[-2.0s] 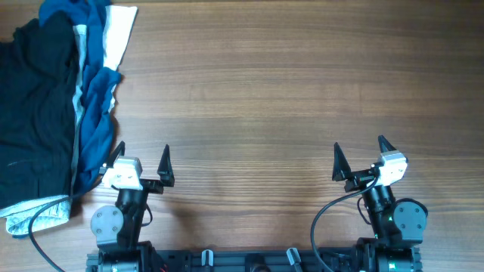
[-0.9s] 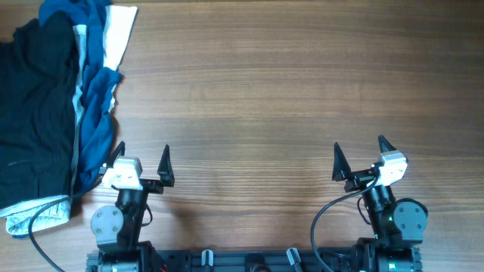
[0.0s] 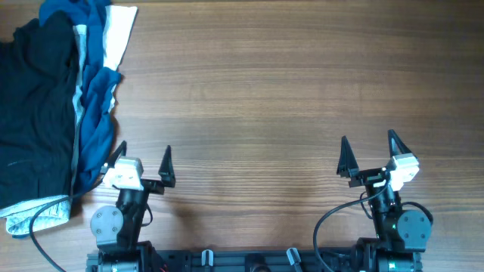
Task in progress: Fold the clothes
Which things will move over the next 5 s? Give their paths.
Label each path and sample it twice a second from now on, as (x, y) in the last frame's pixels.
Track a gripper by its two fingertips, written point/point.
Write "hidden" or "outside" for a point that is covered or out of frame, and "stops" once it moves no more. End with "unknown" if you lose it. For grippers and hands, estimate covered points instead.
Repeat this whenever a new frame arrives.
black shorts: (36, 113) (36, 113) (36, 113) (36, 113) (36, 112) (36, 112) (67, 107) (236, 85) (244, 83) stops
robot's left gripper: (127, 142)/(168, 147) (143, 143)/(179, 151) (115, 117)/(155, 109) (47, 134)/(86, 115) (49, 164)/(84, 149) (65, 155)/(67, 154) (110, 105)/(110, 105) (297, 72)/(297, 72) (278, 73)/(308, 83) (289, 132)/(311, 160) (282, 130)/(309, 150)
robot's right gripper: (346, 137)/(388, 130) (333, 83)/(373, 70) (323, 68)/(358, 55) (322, 70)/(354, 64) (318, 79)/(348, 75) (321, 77)/(349, 75) (342, 61)/(368, 63) (398, 57)/(424, 69) (389, 83)/(414, 97) (361, 89)/(387, 104) (386, 82)/(408, 103)

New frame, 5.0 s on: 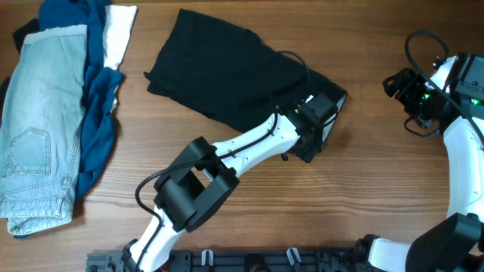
black shorts: (244, 83) (244, 83) (242, 82) (238, 79) (271, 65) (302, 151) (289, 118) (287, 117) (287, 117) (289, 114) (346, 97)
robot's left gripper: (282, 130)/(309, 150) (297, 146)/(297, 146) (271, 36)/(271, 36) (252, 26)/(252, 26) outside (138, 84)/(138, 84) (202, 34)/(202, 34) (171, 36)/(206, 36) (168, 67)/(204, 64) (148, 62)/(184, 55) (180, 58)/(215, 55)
robot's right gripper: (386, 82)/(408, 103) (384, 82)/(406, 103) (309, 109)/(333, 117) (307, 126)/(315, 129) (378, 19)/(378, 19) (463, 90)/(463, 90) (354, 35)/(354, 35) (332, 19)/(362, 21) (286, 72)/(314, 75) (299, 94)/(331, 99) (334, 40)/(367, 46)

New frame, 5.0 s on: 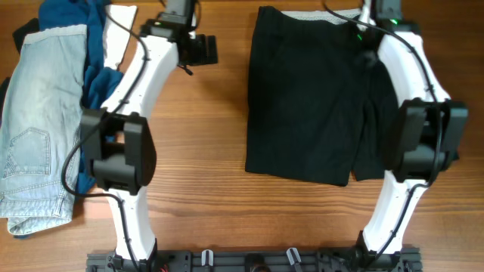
black shorts: (346, 97) (346, 97) (335, 115) (327, 128) (309, 125) (273, 121) (251, 123) (242, 123) (248, 115) (256, 106) (256, 106)
robot's left gripper: (180, 58)/(215, 55) (111, 66)/(142, 51) (94, 69)/(125, 54) (130, 63)/(159, 56) (226, 70)/(241, 72) (136, 117)/(142, 112) (139, 96)/(168, 80) (124, 78)/(163, 66) (124, 79)/(162, 67) (154, 82)/(192, 75) (118, 93)/(154, 80)
robot's right gripper: (334, 40)/(367, 46) (241, 70)/(271, 64) (229, 136)/(254, 120) (292, 59)/(329, 54) (321, 50)/(357, 50) (317, 79)/(347, 83) (310, 84)/(343, 87) (281, 119)/(313, 122) (309, 67)/(338, 74) (302, 43)/(333, 46) (293, 104)/(328, 106)

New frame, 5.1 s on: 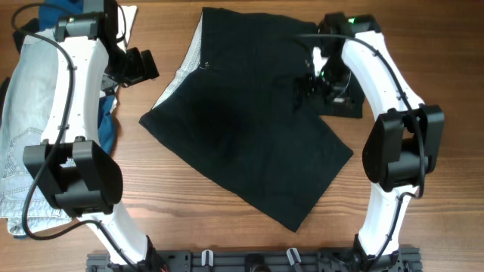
black shorts: (256, 106) (271, 104) (287, 99) (295, 94) (295, 94) (293, 92) stops
robot's left gripper: (118, 91)/(154, 78) (117, 89)/(154, 76) (123, 87)/(159, 74) (158, 98)/(194, 90) (188, 154)/(209, 139) (209, 148)/(210, 148) (193, 127)/(193, 127) (192, 127)/(192, 127) (191, 135)/(192, 135) (188, 114)/(188, 114) (197, 149)/(197, 149)
robot's right gripper: (295, 109)/(329, 112) (294, 144)/(327, 148) (338, 83)/(369, 94) (340, 65)/(374, 79) (370, 99)/(408, 124) (359, 129)/(393, 154) (341, 167)/(362, 187) (326, 179)/(346, 198) (341, 178)/(341, 178) (380, 86)/(381, 87) (404, 107)/(405, 107)

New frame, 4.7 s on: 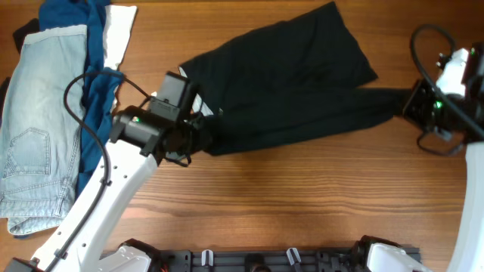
black shorts: (286, 91) (292, 91) (287, 83) (280, 79) (277, 79) (277, 79) (259, 83) (249, 85) (266, 82) (274, 81) (274, 80)
robot's left gripper: (201, 138)/(202, 138) (197, 135)/(198, 135) (190, 80)/(191, 79) (170, 73)/(201, 56) (174, 87)/(206, 81) (184, 84)/(204, 82) (180, 89)/(180, 88) (171, 58)/(172, 58) (252, 61)/(252, 61) (269, 70)/(301, 69) (195, 79)/(229, 66)
robot's right gripper: (400, 103)/(401, 103) (389, 87)/(389, 87) (353, 52)/(353, 52) (329, 30)/(360, 38) (329, 51)/(361, 54) (329, 51)/(361, 58) (341, 57)/(343, 57) (305, 76)/(305, 76) (301, 77)/(301, 77) (302, 70)/(302, 70) (317, 54)/(344, 64)

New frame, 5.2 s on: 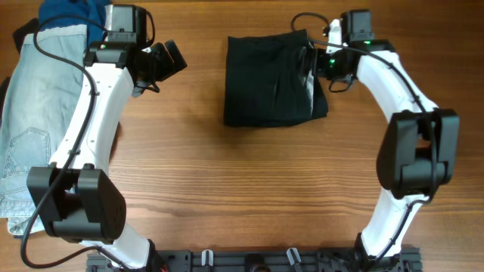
black shorts: (274, 80) (276, 80) (325, 57) (393, 49) (402, 44) (418, 49) (412, 47) (407, 45) stops
robot's right gripper: (300, 66)/(330, 71) (303, 76)/(311, 76) (365, 65)/(366, 66) (418, 60)/(418, 61) (442, 66)/(442, 67) (427, 52)/(427, 52) (452, 15)/(467, 50) (369, 75)/(397, 80) (332, 94)/(366, 60) (316, 151)/(355, 131) (319, 151)/(358, 134)

